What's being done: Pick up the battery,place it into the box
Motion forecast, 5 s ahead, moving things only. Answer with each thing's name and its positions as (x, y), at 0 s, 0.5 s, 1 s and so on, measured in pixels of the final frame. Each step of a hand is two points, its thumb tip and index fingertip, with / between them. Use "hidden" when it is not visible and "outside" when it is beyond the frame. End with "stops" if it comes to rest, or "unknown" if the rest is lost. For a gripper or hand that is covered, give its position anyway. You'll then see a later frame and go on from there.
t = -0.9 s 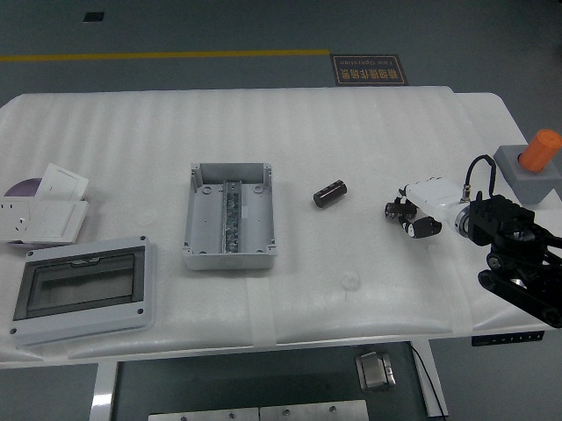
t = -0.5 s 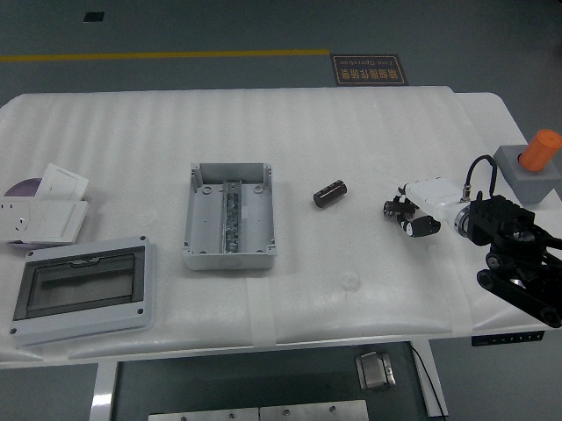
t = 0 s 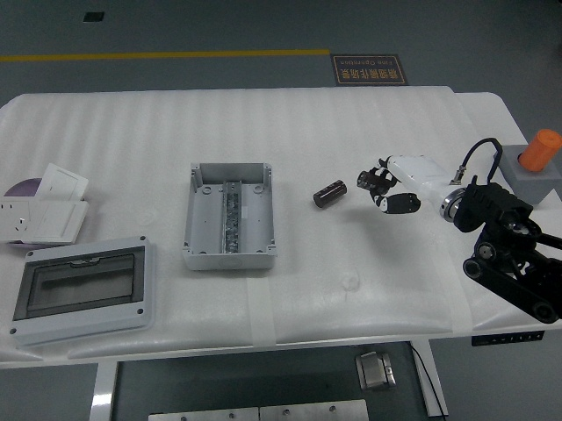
dark cylindrical battery: (373, 182) (250, 182) (245, 217) (257, 217) stops
dark cylindrical battery: (330, 194) hidden (330, 194) (330, 194) (330, 194) (330, 194) (330, 194) (330, 194) (330, 195) (318, 187) (255, 180)
white five-fingered robot hand: (373, 193)/(371, 172) (252, 195)/(248, 168) (252, 223)/(250, 193) (292, 186)/(300, 130) (326, 205)/(332, 157) (308, 210)/(326, 168) (309, 212)/(325, 169) (306, 212)/(321, 168) (312, 208)/(320, 169) (305, 199)/(308, 162) (245, 196)/(239, 155)

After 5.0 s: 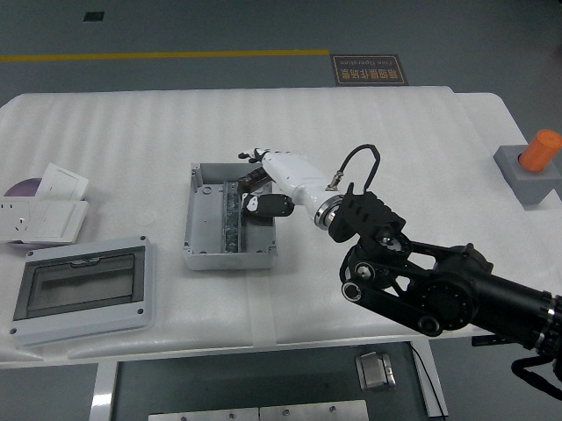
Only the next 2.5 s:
dark cylindrical battery: (257, 214) hidden (256, 228) (256, 229) (257, 222) (257, 221)
dark cylindrical battery: (255, 180) (220, 223) (207, 239) stops
white five-fingered robot hand: (245, 196)/(239, 155) (199, 226)/(191, 177) (238, 185)/(241, 129) (383, 123)/(412, 83) (467, 106)/(507, 76) (511, 108)/(553, 81)

